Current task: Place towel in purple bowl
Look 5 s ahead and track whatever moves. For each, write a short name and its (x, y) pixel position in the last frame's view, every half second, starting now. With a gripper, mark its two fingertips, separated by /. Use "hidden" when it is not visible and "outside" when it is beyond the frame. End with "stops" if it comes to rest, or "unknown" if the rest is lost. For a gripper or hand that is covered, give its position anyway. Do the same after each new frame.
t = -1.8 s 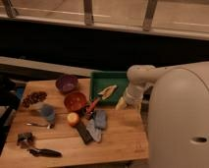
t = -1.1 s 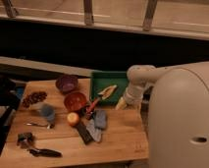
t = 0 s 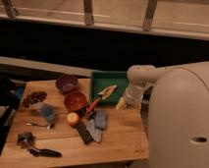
gray towel: (94, 130) (94, 130) (94, 130) (94, 130) (94, 130) (94, 130) (94, 130) (95, 130) (96, 129) (98, 127) (105, 121)
black remote control: (84, 132) (84, 132) (84, 132) (84, 132) (84, 132) (84, 132) (84, 132) (83, 133) (84, 140) (86, 148) (86, 148)
robot's right gripper: (118, 111)/(137, 112) (114, 114)/(133, 113) (103, 121)/(121, 117) (98, 126)/(116, 120) (97, 129)/(115, 123) (95, 134)/(113, 129) (91, 137)/(109, 132) (92, 138)/(104, 134) (101, 136)/(103, 135) (105, 131)/(106, 130) (110, 124)/(111, 124)

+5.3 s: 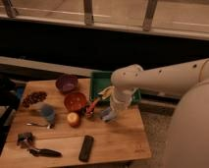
gray towel: (110, 115) (120, 106) (112, 96) (101, 91) (96, 89) (92, 83) (84, 72) (68, 69) (60, 71) (62, 77) (66, 83)
blue sponge: (106, 114) (111, 112) (111, 110) (116, 112) (117, 113) (117, 113) (117, 113) hidden hidden hidden (117, 113)
robot's right gripper: (116, 116)/(117, 115) (122, 99)/(124, 98) (115, 87)/(117, 87) (102, 83)/(103, 83) (99, 84)/(101, 83) (97, 82)/(98, 82) (87, 68)/(88, 68) (69, 62)/(71, 62) (57, 64)/(64, 62) (54, 68)/(72, 67) (56, 68)/(72, 68)

